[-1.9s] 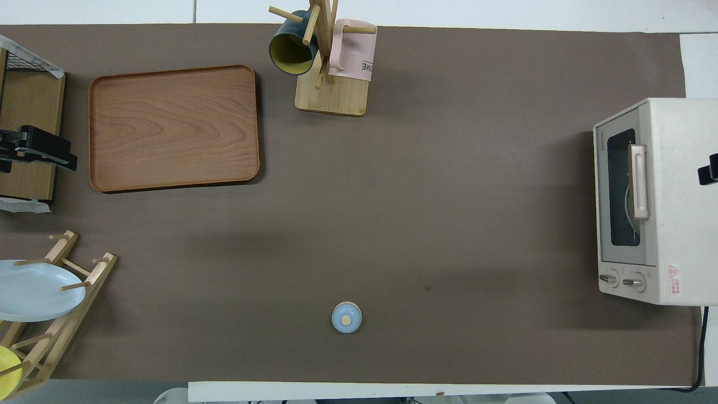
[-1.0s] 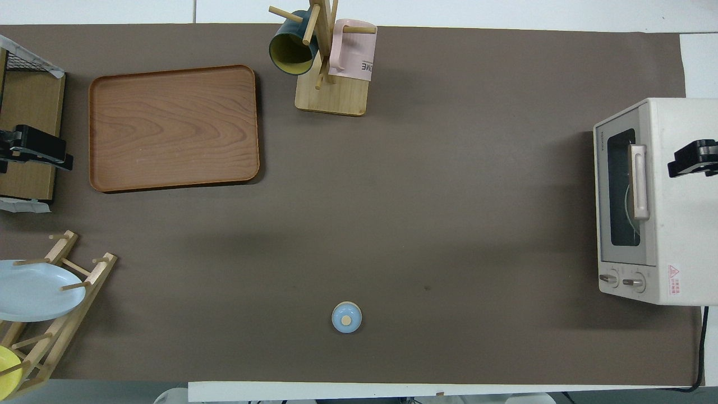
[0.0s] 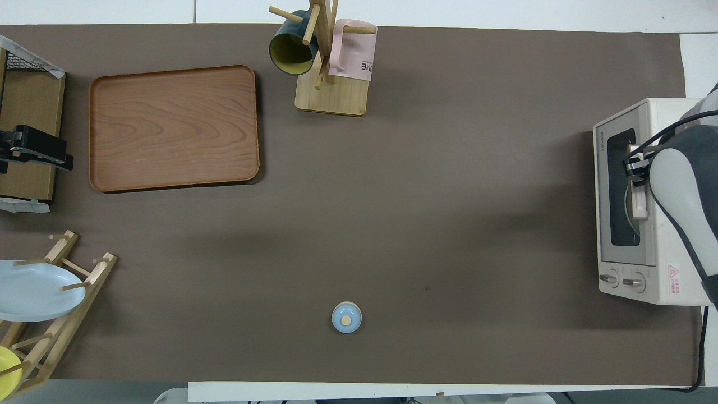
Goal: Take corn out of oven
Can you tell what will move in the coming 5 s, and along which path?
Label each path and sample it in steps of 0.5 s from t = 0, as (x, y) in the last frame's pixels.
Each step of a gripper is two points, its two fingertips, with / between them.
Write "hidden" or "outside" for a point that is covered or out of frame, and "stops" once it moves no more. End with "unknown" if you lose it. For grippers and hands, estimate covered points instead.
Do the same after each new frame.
yellow corn cob: hidden hidden (621, 212) (610, 204) hidden hidden hidden hidden hidden (396, 195) (351, 210)
pale green plate: hidden hidden (632, 208) (624, 203) (624, 203) (617, 205) hidden hidden hidden (381, 199) (341, 210)
toaster oven door with glass window: (624, 186) (611, 186) (568, 193) stops
robot's left gripper: (64, 162)/(3, 165) (59, 161)/outside (59, 161)/outside (59, 161)/outside (59, 161)/outside (59, 161)/outside (59, 161)/outside (59, 161)/outside (59, 161)/outside (48, 161)/outside (33, 161)/outside
robot's right gripper: (636, 179)/(635, 179) (600, 174)/(600, 174) (520, 165)/(520, 165) (511, 160)/(509, 160) (519, 160)/(505, 159) (573, 182)/(542, 178) (578, 190)/(550, 188) (568, 194)/(565, 194) (476, 174)/(475, 174) (338, 192)/(336, 192) (304, 199)/(291, 196)

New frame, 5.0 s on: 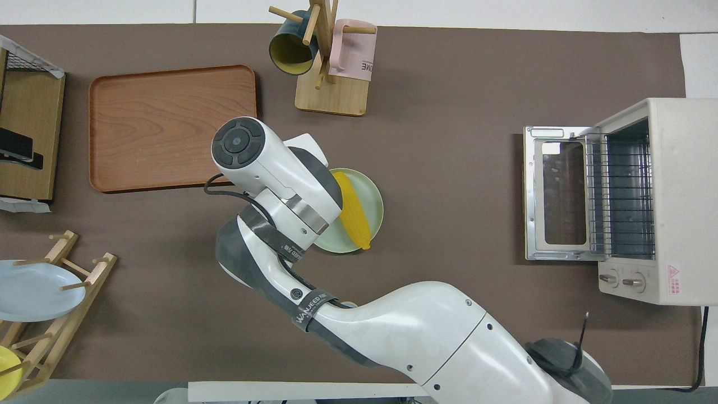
yellow corn cob: (351, 210) (348, 209) (349, 209) (349, 209) (349, 209) (349, 209) (348, 206) (338, 192) (257, 151) (177, 124) (142, 110)
toaster oven door with glass window: (563, 193) (563, 193) (563, 193) (563, 193) (563, 193) (564, 193) (573, 192) (617, 186) (624, 186) stops
robot's left gripper: (35, 161)/outside (68, 161)/(10, 171) (235, 162)/(185, 176) (312, 164)/(267, 176) (359, 171)/(318, 184) (372, 192)/(334, 202) (362, 199)/(334, 205) (348, 184)/(324, 188) (275, 144)/(249, 146) (186, 117)/(160, 120) (154, 103)/(130, 108)
robot's right gripper: (304, 199)/(293, 197) (372, 157)/(326, 147) (474, 170)/(454, 169) (497, 190)/(496, 190) (513, 191)/(513, 191) (518, 193)/(518, 193) (528, 191)/(528, 191) (621, 184)/(620, 184) (636, 177)/(623, 180) outside/(710, 189) outside/(704, 182)

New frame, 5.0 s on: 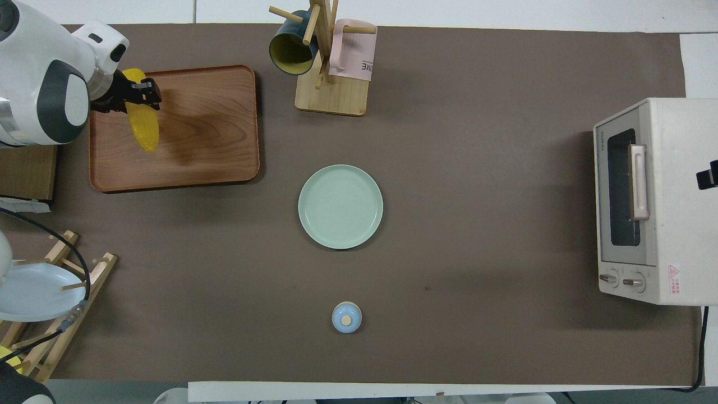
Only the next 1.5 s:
yellow corn cob: (140, 110) (168, 101) (167, 108) (171, 108)
robot's left gripper: (152, 104)/(129, 109) (179, 93)/(154, 98) (179, 91)/(138, 96) (122, 97)/(67, 102)

